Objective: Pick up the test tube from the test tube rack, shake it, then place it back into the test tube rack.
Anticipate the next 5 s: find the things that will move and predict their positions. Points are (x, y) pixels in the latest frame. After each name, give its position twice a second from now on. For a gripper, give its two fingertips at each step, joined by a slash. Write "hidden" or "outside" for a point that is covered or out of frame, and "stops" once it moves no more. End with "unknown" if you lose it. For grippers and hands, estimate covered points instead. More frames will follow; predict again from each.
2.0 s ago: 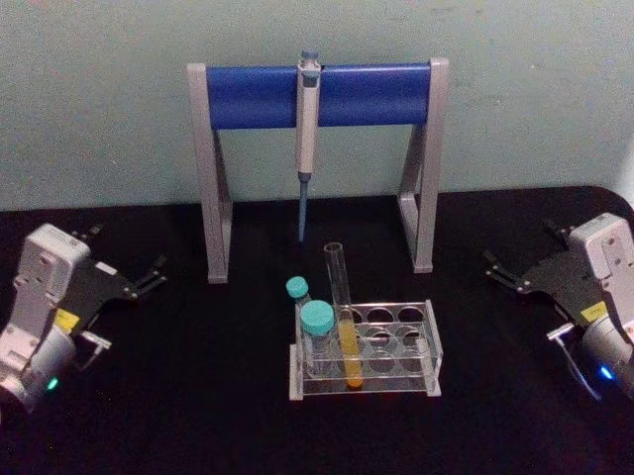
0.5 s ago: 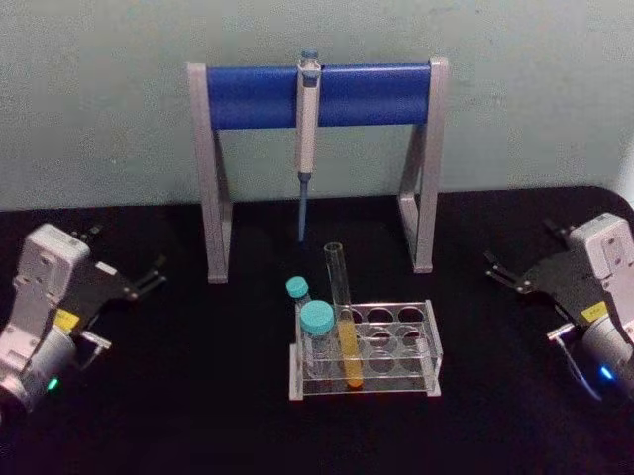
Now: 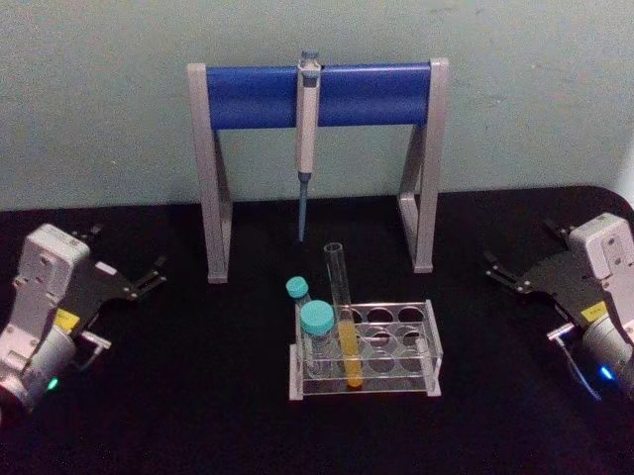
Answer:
robot's right gripper: (492, 254)/(548, 222) (493, 257)/(549, 225) (467, 301)/(518, 265) (406, 321)/(449, 279) (354, 310)/(395, 266) (325, 295)/(367, 256) (316, 301)/(358, 263) (316, 301)/(358, 263) (322, 293)/(351, 268) (333, 285)/(343, 277) (334, 286)/(344, 277)

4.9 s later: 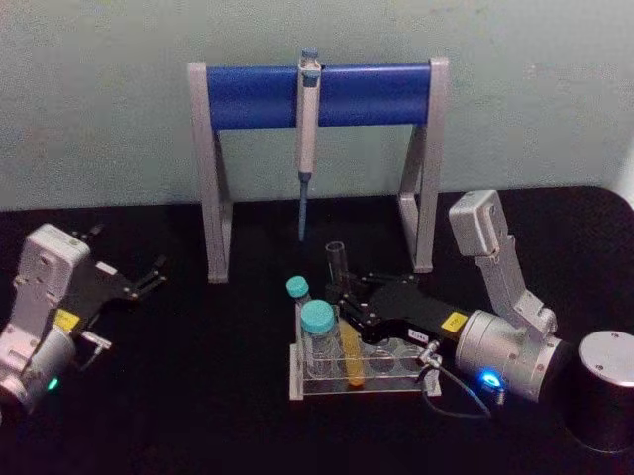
glass test tube with orange liquid: (346, 314) (348, 297) (355, 246) (361, 199) (361, 185) (366, 207) (372, 225) (384, 227) (397, 228) (383, 211) (383, 200)
robot's right gripper: (333, 285)/(343, 276) (338, 269)/(349, 259) (349, 229)/(360, 218) (353, 168)/(365, 159) (356, 152)/(367, 143) (403, 175)/(415, 167) (353, 189)/(365, 179) (368, 161)/(380, 153) (403, 191)/(415, 184) (351, 187)/(362, 178) (374, 166)/(387, 159)

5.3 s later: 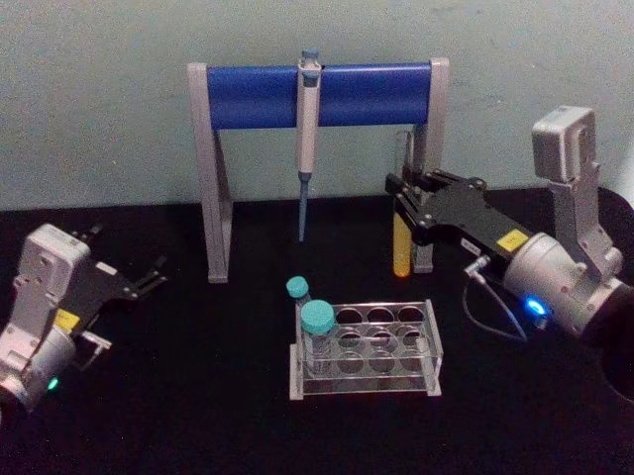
glass test tube with orange liquid: (402, 204) (385, 196) (369, 189) (373, 186) (375, 194) (370, 230) (363, 273) (362, 281) (358, 289) (350, 302) (349, 313)
robot's right gripper: (395, 175)/(407, 168) (362, 191)/(374, 183) (363, 160)/(376, 153) (369, 157)/(382, 150) (372, 162)/(384, 154) (367, 215)/(378, 204) (358, 246)/(368, 235) (356, 255)/(366, 245) (354, 262)/(364, 252) (343, 280)/(353, 270) (341, 289)/(351, 279)

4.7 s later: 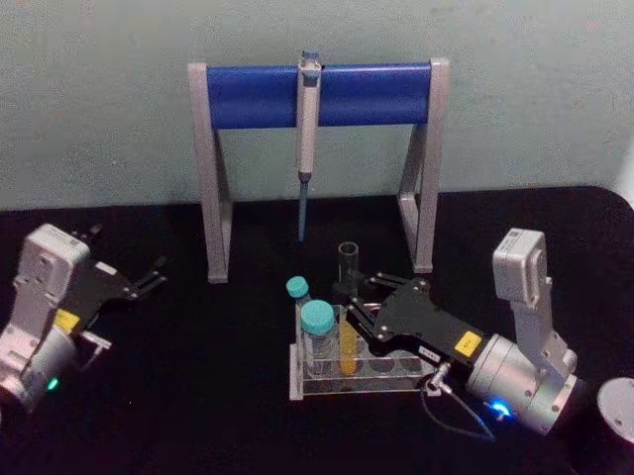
robot's right gripper: (340, 284)/(350, 274) (342, 291)/(352, 281) (343, 295)/(353, 285) (344, 295)/(354, 285) (334, 303)/(360, 277) (326, 312)/(369, 270) (327, 276)/(372, 230) (428, 207)/(490, 183) (448, 260)/(508, 242) (449, 273)/(508, 255) (448, 272)/(508, 254)

